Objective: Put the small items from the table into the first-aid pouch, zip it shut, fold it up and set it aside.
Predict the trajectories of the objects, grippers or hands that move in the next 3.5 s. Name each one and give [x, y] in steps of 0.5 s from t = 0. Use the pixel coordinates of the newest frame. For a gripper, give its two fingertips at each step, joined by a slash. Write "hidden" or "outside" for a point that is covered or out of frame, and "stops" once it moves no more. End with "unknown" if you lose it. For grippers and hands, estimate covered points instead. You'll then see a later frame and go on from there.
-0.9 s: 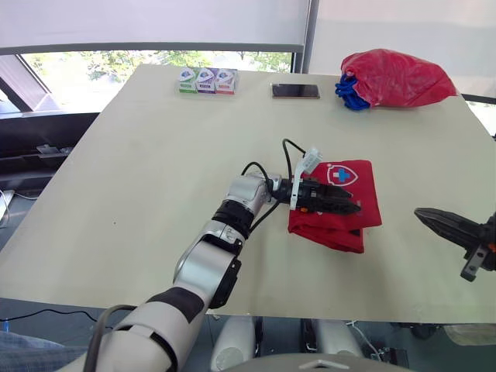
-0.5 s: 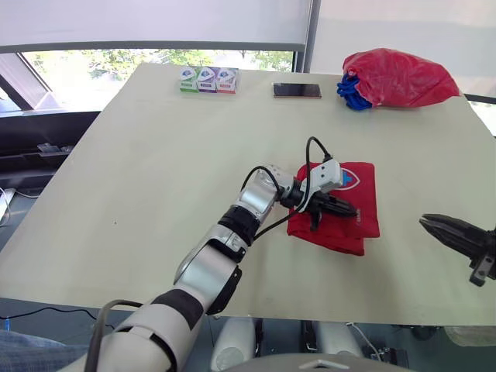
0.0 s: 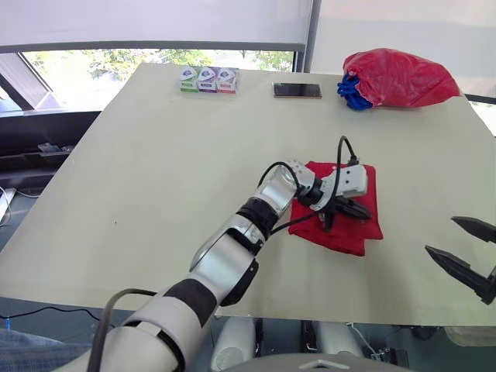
red first-aid pouch: [336, 207] [335, 208] [333, 208] [332, 208] [329, 208] [357, 187] [384, 165] [405, 147]
left gripper: [370, 212]/[371, 218] [378, 191]/[380, 196] [386, 169]/[388, 173] [369, 163]/[371, 170] [346, 162]/[348, 170] [314, 153]/[318, 173] [281, 144]/[288, 176] [255, 137]/[264, 178]
right gripper: [451, 218]/[425, 246] [454, 222]/[427, 251] [456, 227]/[430, 255] [440, 226]/[415, 252] [419, 224]/[396, 248] [414, 199]/[397, 217] [409, 175]/[399, 185] [405, 155]/[400, 160]

